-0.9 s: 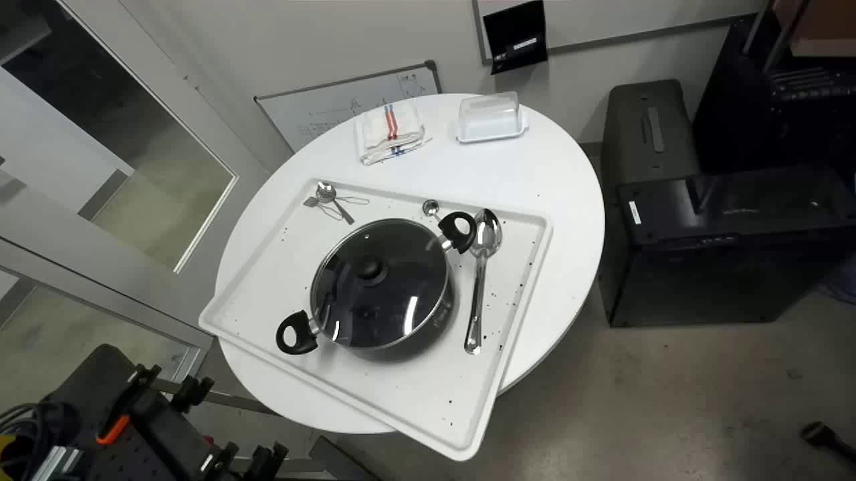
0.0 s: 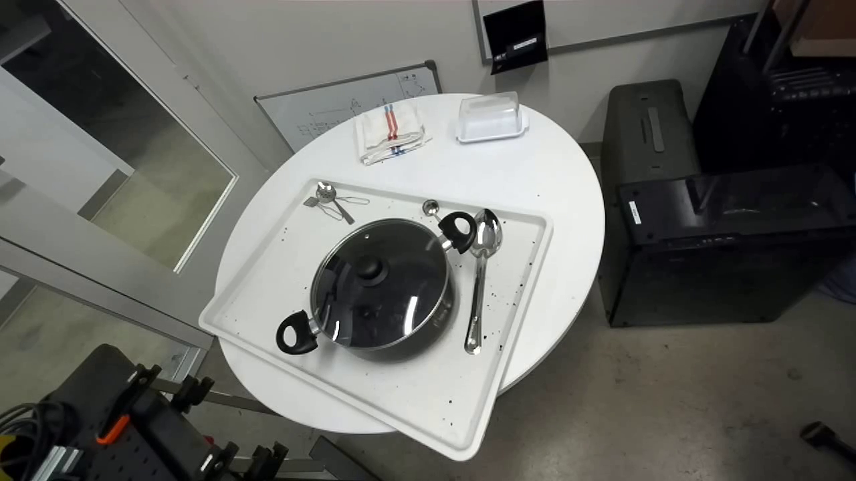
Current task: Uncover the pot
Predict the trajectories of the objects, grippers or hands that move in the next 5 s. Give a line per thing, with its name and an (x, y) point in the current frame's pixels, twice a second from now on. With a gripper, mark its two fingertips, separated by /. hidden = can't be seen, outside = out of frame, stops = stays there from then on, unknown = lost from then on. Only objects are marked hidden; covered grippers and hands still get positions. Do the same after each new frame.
glass lid with black knob: (379, 282) (379, 282) (379, 282) (379, 282) (379, 282) (378, 281) (375, 274) (372, 267) (363, 260) (335, 252) (295, 251)
gripper: outside (99, 185)/(79, 155) (224, 220)/(209, 186) (314, 258)/(303, 218) (366, 281)/(357, 241) (378, 285)/(372, 250) (381, 274)/(377, 251) (379, 269)/(376, 248) (365, 253)/(361, 232) (335, 246)/(330, 227) (292, 240)/(285, 227)

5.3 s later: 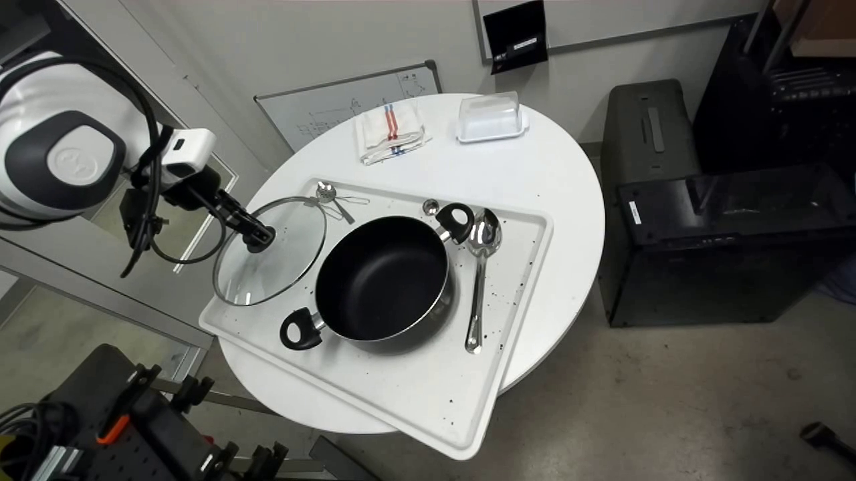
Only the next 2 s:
glass lid with black knob: (269, 250) (277, 257) (298, 266) (306, 270) (306, 270)
gripper: (269, 239)/(261, 229) (276, 246)/(267, 238) (302, 260)/(293, 250) (309, 261)/(297, 249) (300, 256)/(278, 238)

